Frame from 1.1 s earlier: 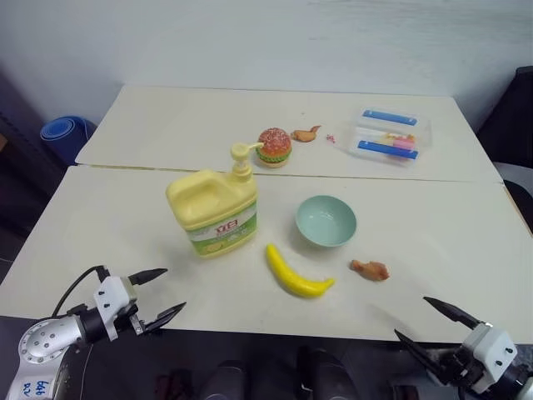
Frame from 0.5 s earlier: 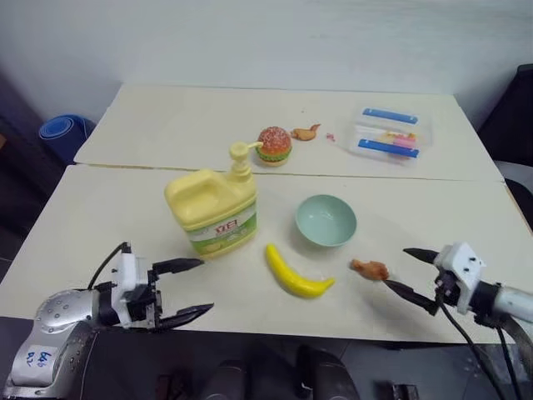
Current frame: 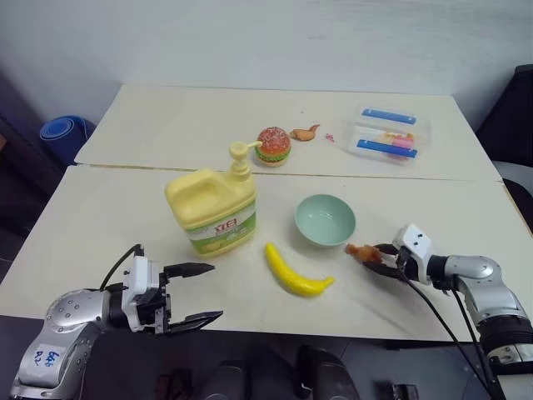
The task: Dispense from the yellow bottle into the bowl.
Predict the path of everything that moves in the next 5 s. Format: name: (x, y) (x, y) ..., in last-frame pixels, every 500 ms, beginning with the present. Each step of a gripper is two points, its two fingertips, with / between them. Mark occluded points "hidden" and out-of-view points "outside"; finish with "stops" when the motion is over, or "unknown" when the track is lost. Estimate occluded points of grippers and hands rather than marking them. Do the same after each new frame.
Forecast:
toy chicken drumstick: (365, 253) hidden hidden (450, 251) (450, 251) (450, 251) (450, 251) (450, 251) (446, 248) hidden hidden
yellow banana: (293, 277) (293, 277) (293, 277) (293, 278) (292, 282) (302, 278) (320, 270) (337, 261) (395, 259) (420, 258) (419, 257)
green bowl: (326, 221) (326, 221) (326, 221) (326, 221) (326, 221) (326, 221) (326, 221) (326, 221) (321, 219) (321, 219) (317, 206)
left gripper: (215, 267)/(223, 312) (215, 265)/(223, 309) (213, 263)/(222, 305) (211, 261)/(219, 303) (215, 264)/(225, 309) (218, 264)/(226, 309) (216, 264)/(225, 309) (214, 263)/(223, 308) (219, 257)/(229, 301) (220, 255)/(231, 298) (210, 218)/(221, 250)
right gripper: (370, 248)/(362, 263) (375, 246)/(367, 266) (382, 241)/(371, 271) (337, 256)/(329, 287) (327, 264)/(326, 273) (345, 265)/(343, 271) (346, 265)/(340, 276) (346, 264)/(336, 282) (398, 258)/(385, 276) (369, 237)/(359, 264) (329, 217)/(321, 245)

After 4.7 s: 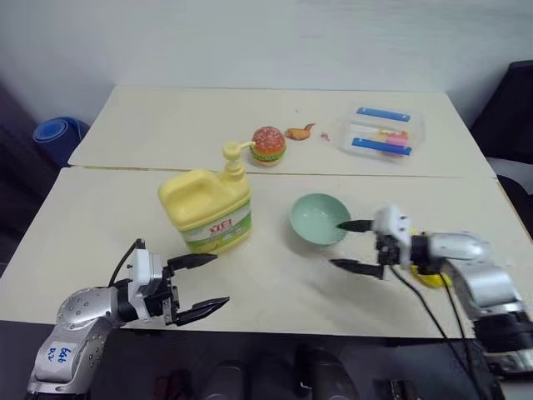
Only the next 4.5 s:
green bowl: (321, 219) (315, 198) (310, 176) (293, 162) (281, 157) (270, 153) (266, 150) (263, 150) (291, 162) (324, 218)
left gripper: (217, 257)/(230, 298) (205, 192)/(214, 218) (193, 128)/(199, 138) (212, 121)/(215, 127) (222, 131)/(224, 136) (232, 140)/(233, 144) (229, 144)/(230, 148) (227, 148)/(229, 152) (205, 163)/(206, 167) (219, 249)/(219, 253)
right gripper: (336, 226)/(328, 260) (324, 210)/(316, 235) (312, 195)/(305, 210) (296, 180)/(290, 195) (288, 176)/(281, 191) (279, 171)/(273, 188) (275, 168)/(269, 185) (273, 169)/(267, 185) (300, 182)/(292, 195) (323, 235)/(318, 248)

